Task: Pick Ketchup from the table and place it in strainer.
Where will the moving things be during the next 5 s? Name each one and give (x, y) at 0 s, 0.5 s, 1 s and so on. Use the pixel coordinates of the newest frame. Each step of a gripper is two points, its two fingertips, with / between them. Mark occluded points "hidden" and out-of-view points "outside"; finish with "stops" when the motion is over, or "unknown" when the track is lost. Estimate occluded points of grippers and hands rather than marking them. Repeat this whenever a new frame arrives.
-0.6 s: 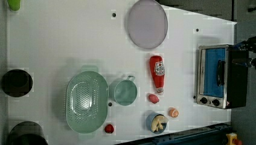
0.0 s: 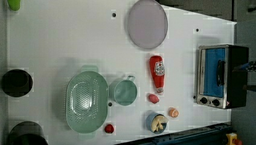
red plush ketchup bottle: (158, 73) (158, 73) (158, 73) (158, 73) (157, 73) (161, 70) (174, 63) (168, 65) (131, 78) (100, 90) (91, 97)
robot gripper: (233, 69)/(243, 87) (210, 71)/(221, 83) (186, 72)/(198, 79) (163, 74)/(175, 74) (156, 77)/(166, 77) (156, 77)/(164, 76) (168, 70)/(177, 71) (161, 73)/(170, 74) (123, 86)/(134, 87) (94, 96)/(106, 98) (99, 93)/(112, 95)

